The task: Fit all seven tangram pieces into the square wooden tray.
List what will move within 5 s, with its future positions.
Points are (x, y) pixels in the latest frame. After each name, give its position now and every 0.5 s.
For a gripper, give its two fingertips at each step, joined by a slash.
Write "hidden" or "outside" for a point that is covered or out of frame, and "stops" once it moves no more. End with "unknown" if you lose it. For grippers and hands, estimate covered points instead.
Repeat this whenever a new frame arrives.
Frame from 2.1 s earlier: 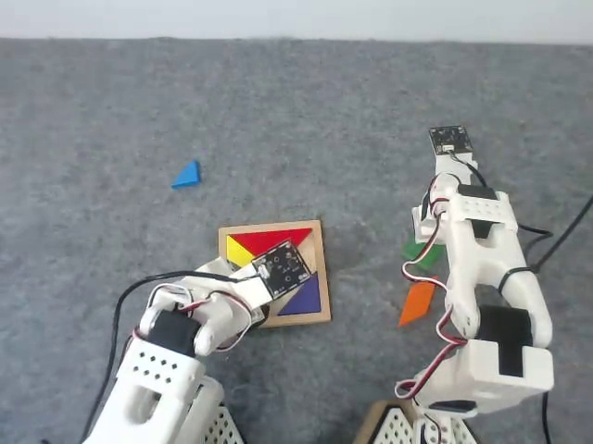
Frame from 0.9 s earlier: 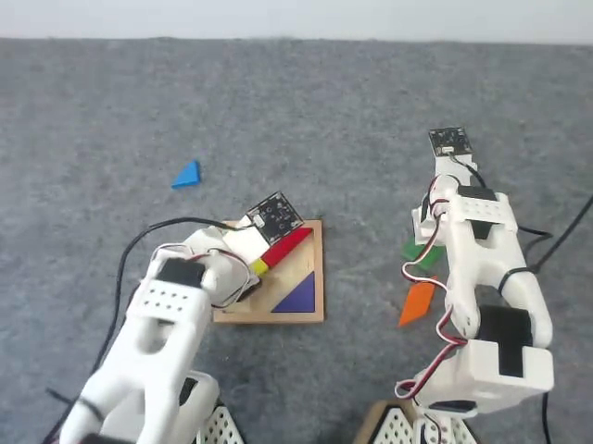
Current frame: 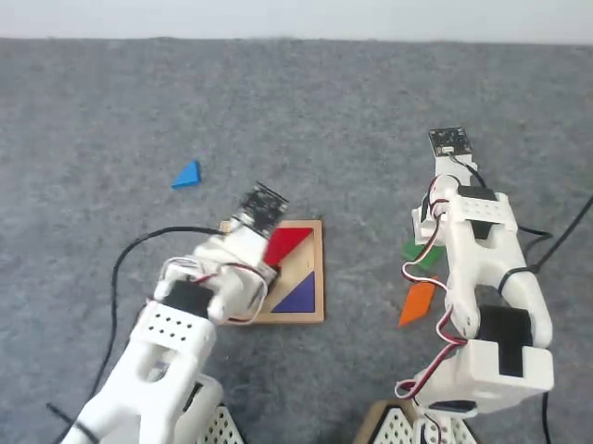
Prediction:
small brown triangle piece: (260, 291) (260, 291) (260, 291) (260, 291) (260, 293) (259, 296) hidden (249, 313) stops
left gripper: (252, 262)/(273, 273) (183, 256)/(199, 260) (154, 256)/(167, 256) (152, 258)/(164, 258) stops
right gripper: (427, 236)/(437, 235) (413, 223)/(423, 221) (364, 233)/(373, 229) (290, 258)/(298, 252) (270, 273)/(277, 267) (263, 286)/(271, 279) (250, 310)/(257, 302) (290, 262)/(297, 255) (373, 248)/(388, 235) (398, 258)/(421, 236) (418, 258)/(442, 234)

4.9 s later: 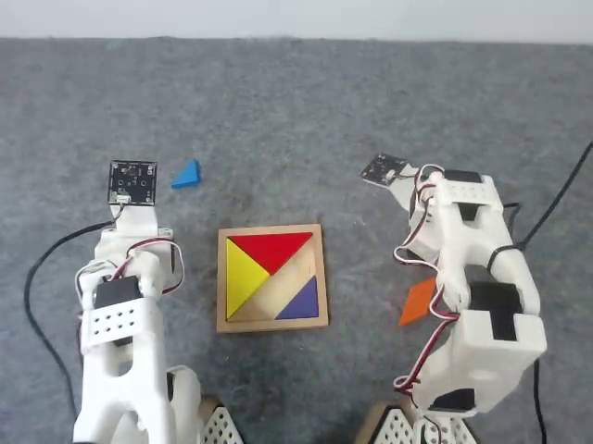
green square piece: hidden hidden (488, 105) hidden hidden hidden hidden (381, 241) stops
right gripper: (414, 262)/(438, 238) (435, 241)/(459, 218) (469, 140)/(502, 123) (349, 214)/(377, 196) (339, 232)/(366, 213) (358, 231)/(385, 212) (364, 239)/(390, 220) (368, 245)/(394, 225) (365, 247)/(393, 225) (386, 260)/(412, 236) (462, 272)/(487, 250)

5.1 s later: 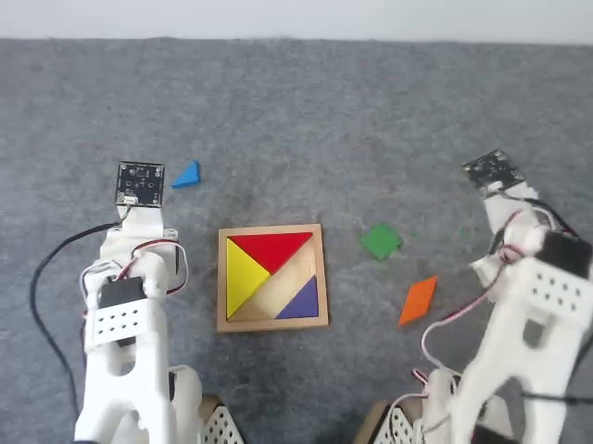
right gripper: (482, 272)/(507, 250) (357, 272)/(382, 252) (378, 260)/(403, 239) (417, 233)/(441, 213) (456, 207)/(480, 187) (424, 216)/(448, 195) (479, 181)/(506, 164) (482, 176)/(509, 160) (405, 216)/(428, 196) (457, 169)/(483, 149) (399, 211)/(425, 190)

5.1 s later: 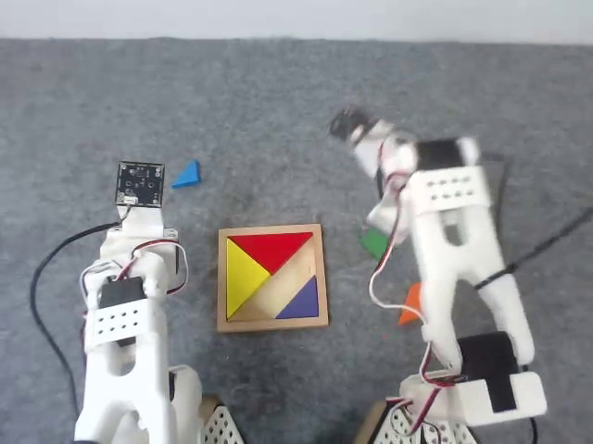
green square piece: (381, 241) hidden hidden (384, 242) hidden (383, 180) hidden hidden hidden hidden (280, 287)
right gripper: (381, 225)/(406, 203) (365, 265)/(390, 243) (364, 253)/(392, 229) (370, 250)/(394, 229) (393, 205)/(418, 184) (378, 195)/(407, 172) (341, 225)/(368, 201) (300, 261)/(325, 238) (259, 298)/(283, 275) (267, 290)/(291, 268) (275, 283)/(299, 261)

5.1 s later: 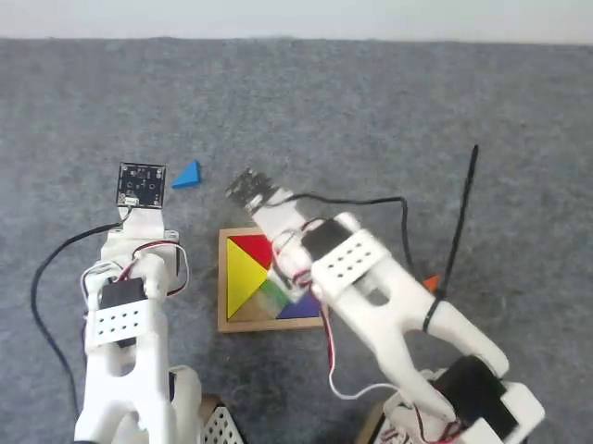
green square piece: (280, 287) hidden hidden (280, 288) (280, 288) (280, 288) (280, 289) (280, 289) hidden hidden (271, 297)
right gripper: (277, 281)/(300, 260) (260, 313)/(269, 304) (266, 304)/(274, 296) (289, 274)/(297, 267) (284, 289)/(292, 281) (284, 281)/(292, 273) (280, 273)/(287, 265) (280, 281)/(288, 273) (270, 302)/(277, 294) (264, 299)/(272, 292) (273, 278)/(281, 270)

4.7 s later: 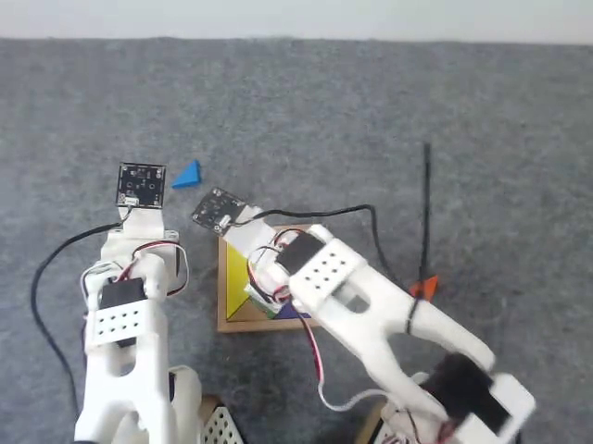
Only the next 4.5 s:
right gripper: (259, 295)/(267, 288) (282, 267)/(290, 259) (381, 217)/(391, 214) (300, 282)/(308, 276) (265, 306)/(272, 298) (260, 301)/(268, 294) (269, 286)/(277, 278) (322, 233)/(333, 227) (382, 214)/(393, 211) (388, 219)/(398, 216)

